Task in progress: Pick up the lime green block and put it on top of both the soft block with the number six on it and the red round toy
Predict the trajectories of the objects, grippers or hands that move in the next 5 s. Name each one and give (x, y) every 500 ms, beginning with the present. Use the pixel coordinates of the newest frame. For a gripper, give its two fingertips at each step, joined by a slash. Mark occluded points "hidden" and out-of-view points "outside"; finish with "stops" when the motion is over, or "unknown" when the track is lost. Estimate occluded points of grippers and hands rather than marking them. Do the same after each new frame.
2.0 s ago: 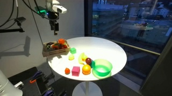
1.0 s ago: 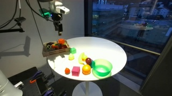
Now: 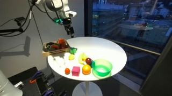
lime green block: (73, 50) (73, 50) (73, 50) (73, 50) (73, 50) (73, 50) (73, 50) (73, 51) (74, 50) (73, 48) (71, 44)
gripper: (72, 38)/(69, 35) (73, 42)/(70, 39) (75, 45)/(71, 43) (75, 45)/(71, 43) (75, 47)/(71, 44) (75, 49)/(71, 46) (76, 49)/(72, 46) (76, 50)/(72, 48) (77, 51)/(74, 49) (76, 48)/(74, 46) (75, 44)/(72, 43)

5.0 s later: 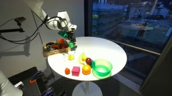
lime green block: (71, 44) (68, 43) (64, 43) (62, 43) stops
gripper: (75, 44)/(72, 43) (71, 43)/(69, 41) (67, 43)/(65, 41) (65, 43)/(62, 41) (64, 43)/(61, 41) (64, 43)/(60, 41) (64, 43)/(59, 41) (64, 41)/(59, 39) (65, 40)/(61, 37) (69, 39)/(64, 36) (71, 39)/(67, 36)

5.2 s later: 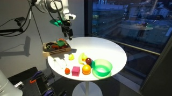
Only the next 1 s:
gripper: (70, 40)/(66, 37) (65, 40)/(60, 38) (62, 37)/(56, 34)

